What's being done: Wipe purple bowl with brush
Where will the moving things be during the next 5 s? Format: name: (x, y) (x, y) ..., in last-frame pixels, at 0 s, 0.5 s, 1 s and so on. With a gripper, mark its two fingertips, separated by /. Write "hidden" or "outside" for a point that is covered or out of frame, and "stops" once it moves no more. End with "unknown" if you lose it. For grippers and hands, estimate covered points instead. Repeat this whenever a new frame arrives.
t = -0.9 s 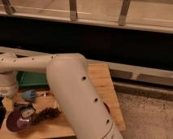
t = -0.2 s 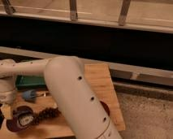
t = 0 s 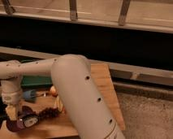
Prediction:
black-handled dish brush: (24, 120) (24, 113) (17, 110) (18, 115) (22, 114) (16, 112) (11, 111) (12, 110) (11, 110) (13, 110) (17, 110)
robot's right gripper: (16, 118)/(17, 117) (16, 111)/(17, 110) (2, 110)/(3, 109) (7, 116)/(7, 115) (14, 115)/(15, 114) (1, 111)/(2, 110) outside outside outside (1, 110)/(2, 109) (4, 109)/(4, 108)

